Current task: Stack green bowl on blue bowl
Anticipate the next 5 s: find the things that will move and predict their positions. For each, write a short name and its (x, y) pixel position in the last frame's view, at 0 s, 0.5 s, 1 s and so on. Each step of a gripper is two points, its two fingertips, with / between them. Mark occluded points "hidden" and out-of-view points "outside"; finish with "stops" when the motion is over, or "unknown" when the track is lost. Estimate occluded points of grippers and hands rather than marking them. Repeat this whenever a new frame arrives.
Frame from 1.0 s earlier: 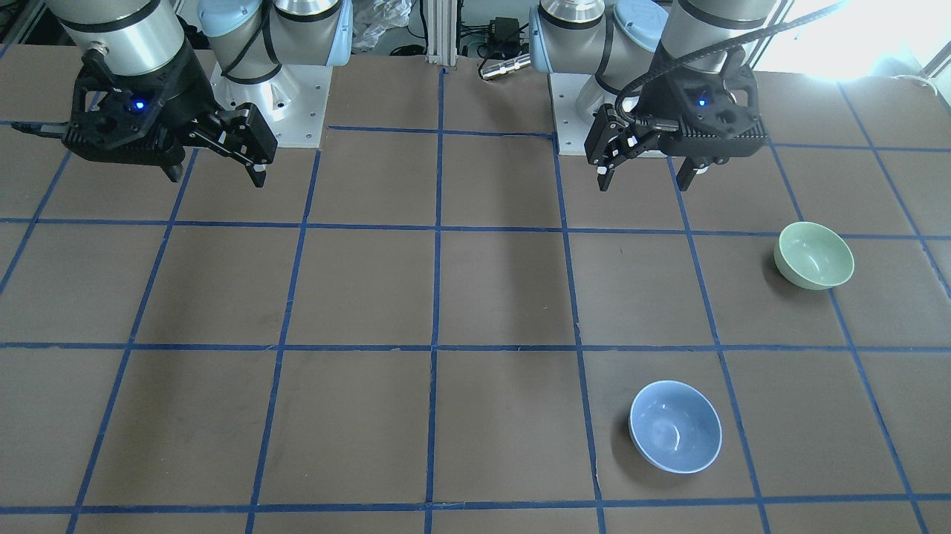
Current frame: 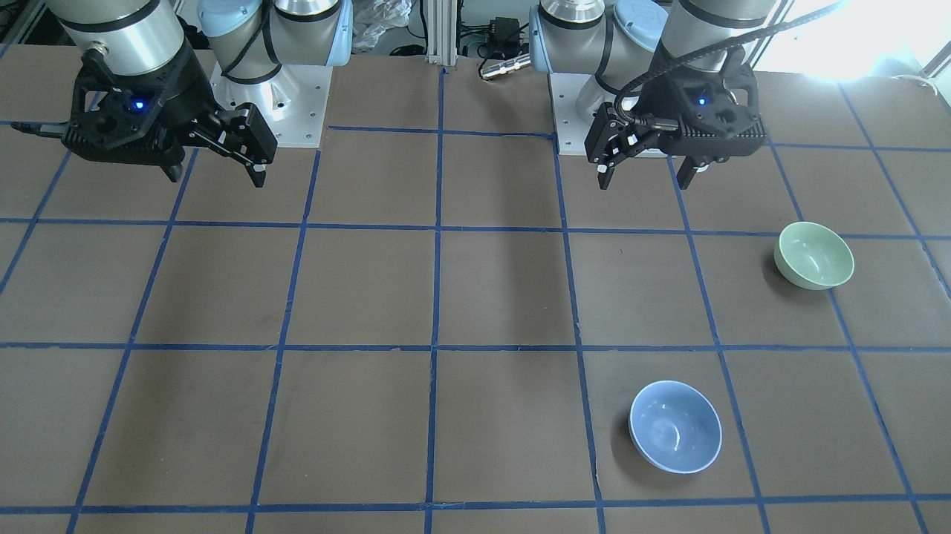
green bowl: (814, 255) (814, 255) (814, 255) (814, 255) (814, 255) (814, 255) (814, 255) (811, 254) (789, 281) (757, 325) (725, 368)
robot's left gripper: (676, 186)/(605, 186) (690, 187)/(619, 186) (785, 204)/(720, 206) (871, 235)/(817, 239) (899, 249)/(850, 251) (887, 262)/(841, 259) (865, 260)/(826, 255) (840, 260)/(837, 260) (850, 272)/(848, 272) (844, 318)/(841, 318) (765, 365)/(762, 365)

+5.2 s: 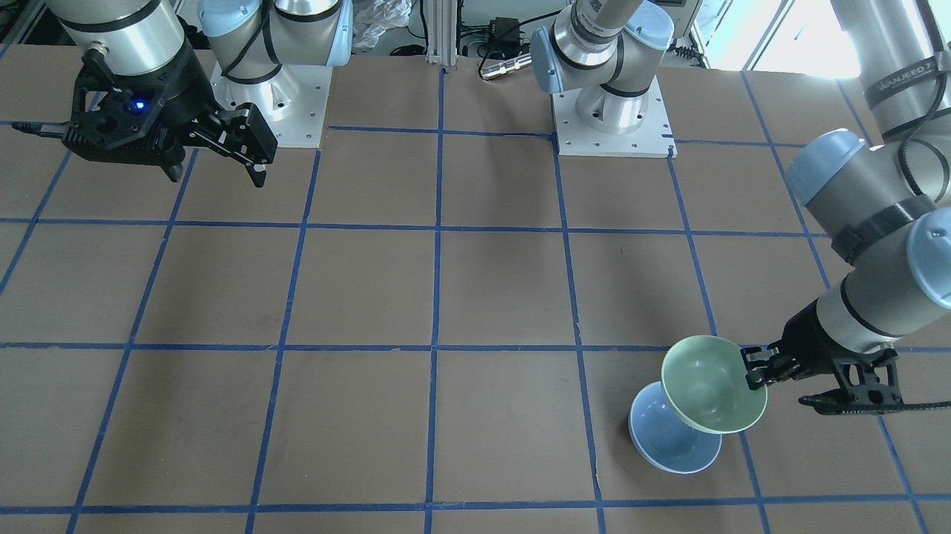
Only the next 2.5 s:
green bowl: (713, 384) (711, 414) (696, 420) (681, 423) stops
robot's left gripper: (752, 383)/(749, 383) (742, 417)/(740, 417) (732, 416)/(730, 416) (731, 414)/(720, 415) (747, 400)/(691, 401) (724, 317)/(656, 314)

